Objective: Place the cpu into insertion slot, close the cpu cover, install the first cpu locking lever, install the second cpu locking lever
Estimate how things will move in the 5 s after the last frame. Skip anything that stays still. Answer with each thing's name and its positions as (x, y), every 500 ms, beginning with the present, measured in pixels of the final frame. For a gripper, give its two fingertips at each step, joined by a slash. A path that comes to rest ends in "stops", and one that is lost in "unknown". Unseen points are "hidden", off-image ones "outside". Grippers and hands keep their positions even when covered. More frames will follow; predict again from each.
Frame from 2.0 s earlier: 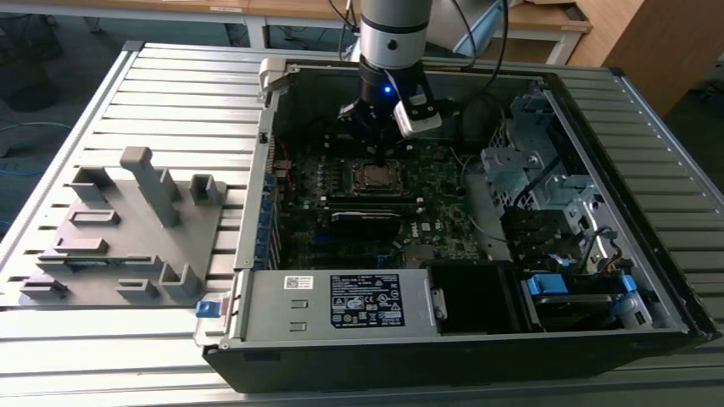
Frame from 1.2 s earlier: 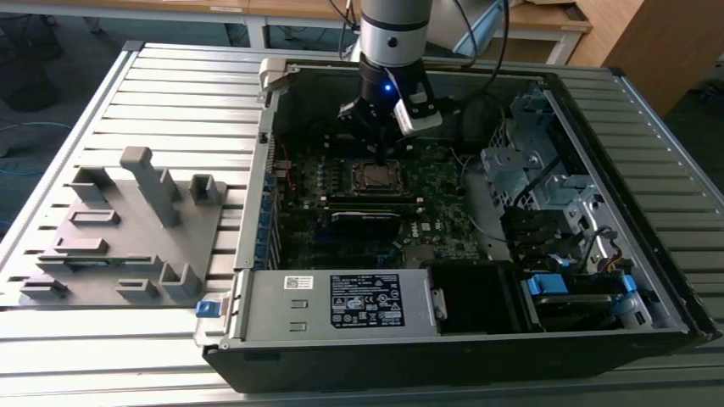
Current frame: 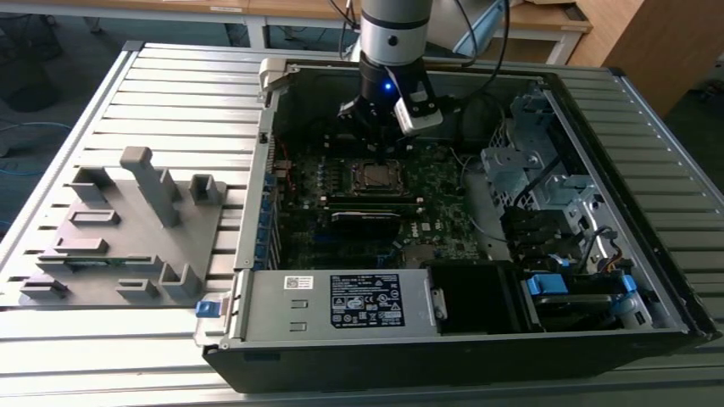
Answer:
gripper: (382, 162)/(382, 162) (382, 162)/(382, 162) (382, 162)/(382, 162) (382, 164)/(382, 164) (382, 165)/(382, 165) (383, 167)/(382, 167) (383, 168)/(383, 168) (383, 168)/(383, 168) (384, 170)/(384, 170) (385, 176)/(385, 176) (385, 178)/(385, 178)

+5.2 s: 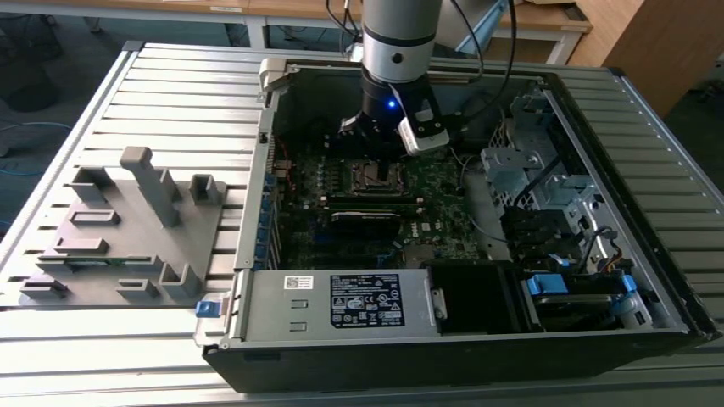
gripper: (385, 178)/(385, 178) (383, 178)/(383, 178) (379, 178)/(379, 178) (377, 179)/(377, 179) (375, 179)/(375, 179) stops

